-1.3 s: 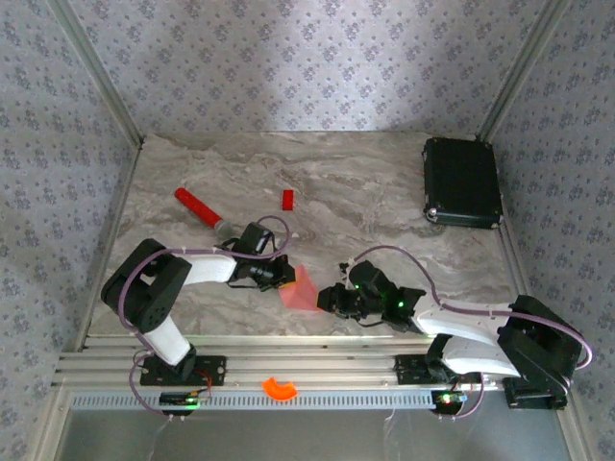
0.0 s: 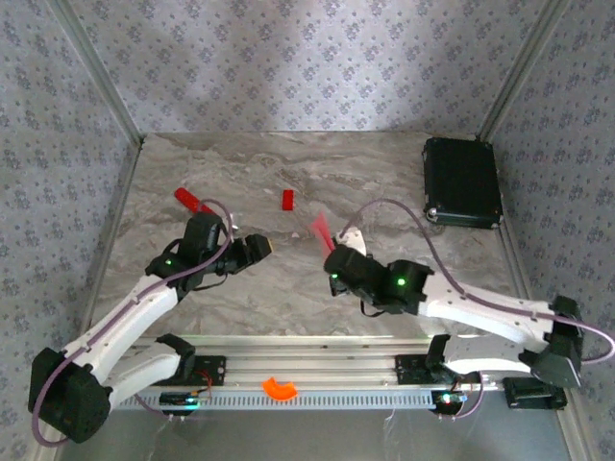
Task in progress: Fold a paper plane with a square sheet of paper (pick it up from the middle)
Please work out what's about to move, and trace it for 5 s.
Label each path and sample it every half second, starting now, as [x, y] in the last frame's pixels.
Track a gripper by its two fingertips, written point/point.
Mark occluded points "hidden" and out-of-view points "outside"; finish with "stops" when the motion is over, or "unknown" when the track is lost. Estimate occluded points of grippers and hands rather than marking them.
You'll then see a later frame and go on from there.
pink paper sheet: [324, 236] [319, 251] [314, 265] [308, 279] [306, 281] [303, 283] [300, 285] stops
robot's left gripper: [256, 256]/[270, 247] [235, 268]/[249, 257] [230, 283]/[244, 271] [246, 293]/[257, 282] [268, 275]/[273, 271] [283, 268]/[284, 266] [293, 271]/[293, 271] [292, 278]/[292, 278] stops
robot's right gripper: [338, 266]/[339, 266] [335, 278]/[335, 277] [292, 303]/[307, 292] [342, 270]/[345, 271] [315, 291]/[315, 291] [303, 299]/[304, 299] [298, 284]/[303, 287] [321, 275]/[330, 281] [312, 290]/[322, 296] [305, 286]/[314, 291] [303, 271]/[310, 275]

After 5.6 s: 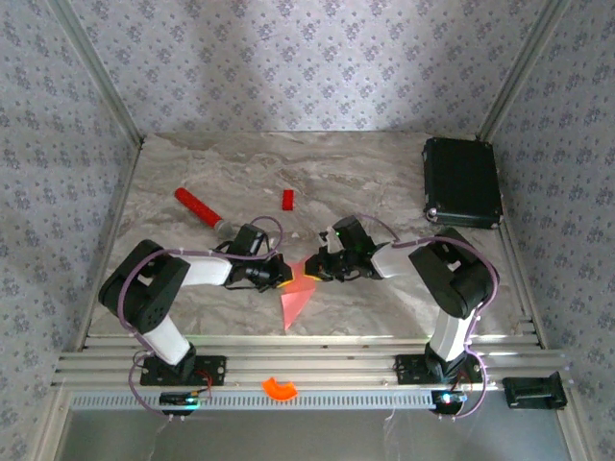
pink paper sheet: [299, 286] [311, 279] [314, 276] [315, 275] [315, 275] [315, 275] [318, 277] [320, 279] [324, 279] [330, 276] [335, 274]
robot's left gripper: [293, 279]/[293, 279] [292, 264]/[300, 263] [303, 298]/[316, 307] [300, 299]/[309, 307] [298, 298]/[303, 302] [300, 299]/[300, 299] [300, 299]/[300, 299] [301, 305]/[301, 305] [302, 304]/[302, 304] [322, 300]/[322, 300] [329, 301]/[329, 301]
robot's right gripper: [303, 273]/[304, 274] [320, 268]/[320, 268] [326, 268]/[326, 268] [326, 266]/[327, 266] [326, 266]/[326, 266] [326, 265]/[326, 265] [327, 265]/[327, 265] [349, 259]/[358, 267] [370, 275]/[378, 283] [356, 270]/[363, 273] [344, 278]/[347, 279]

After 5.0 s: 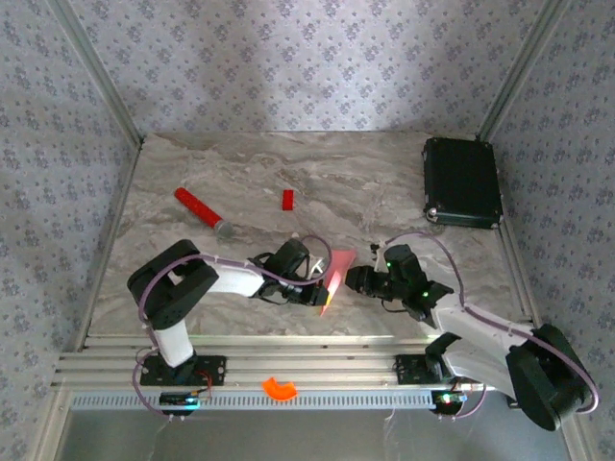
robot's right gripper: [344, 277]/[347, 279] [336, 279]/[337, 279] [335, 270]/[336, 270] [332, 269]/[332, 270] stops

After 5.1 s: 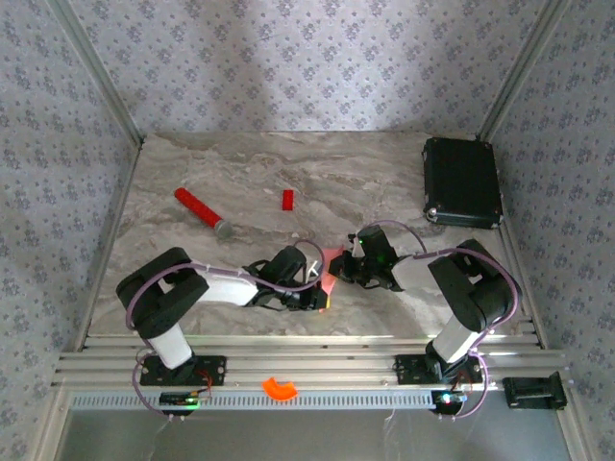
robot's left gripper: [328, 304]/[328, 304] [328, 292]/[328, 292] [326, 294]/[326, 294] [328, 293]/[328, 293] [328, 293]/[328, 293] [326, 288]/[326, 288] [326, 289]/[326, 289] [326, 289]/[326, 289] stops

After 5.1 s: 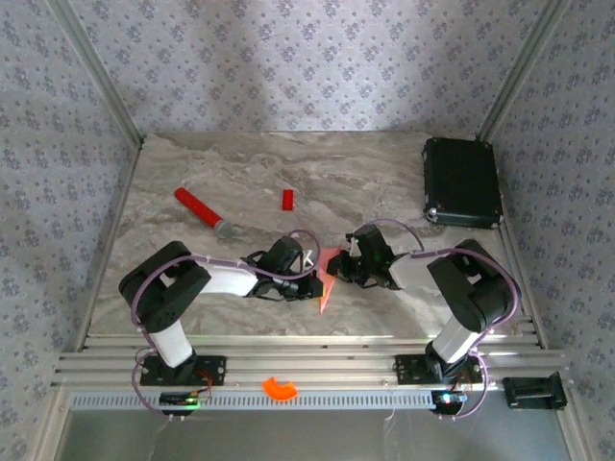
pink paper sheet: [328, 274] [328, 274] [328, 275] [328, 277] [326, 281] [321, 287] stops
robot's left gripper: [324, 293]/[324, 293] [323, 294]/[323, 294] [325, 292]/[325, 292] [329, 287]/[329, 287] [320, 299]/[320, 299] [313, 304]/[313, 304] stops
robot's right gripper: [327, 271]/[328, 272] [327, 271]/[328, 272] [327, 272]/[328, 273] [327, 273]/[328, 273] [338, 264]/[340, 265] [328, 280]/[329, 280] [345, 262]/[346, 262] [331, 256]/[333, 256] [335, 269]/[337, 270] [335, 255]/[337, 256] [327, 272]/[329, 273]

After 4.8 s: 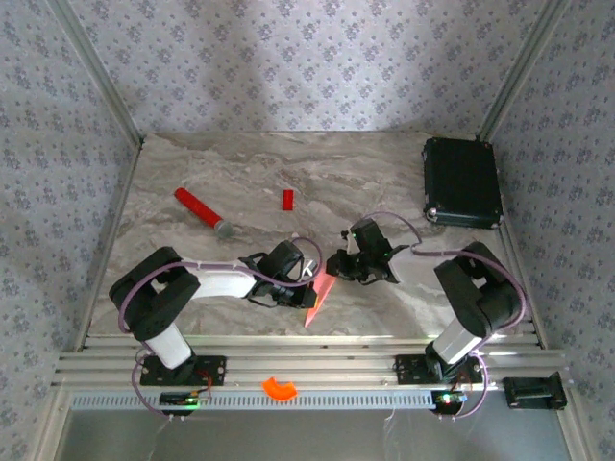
robot's left gripper: [314, 304]/[314, 304] [311, 303]/[311, 303] [321, 291]/[323, 291] [320, 302]/[320, 303] [315, 306]/[315, 306] [312, 304]/[312, 304] [312, 302]/[312, 302] [310, 295]/[310, 295] [303, 291]/[307, 291] [309, 282]/[316, 279] [306, 283]/[314, 279]

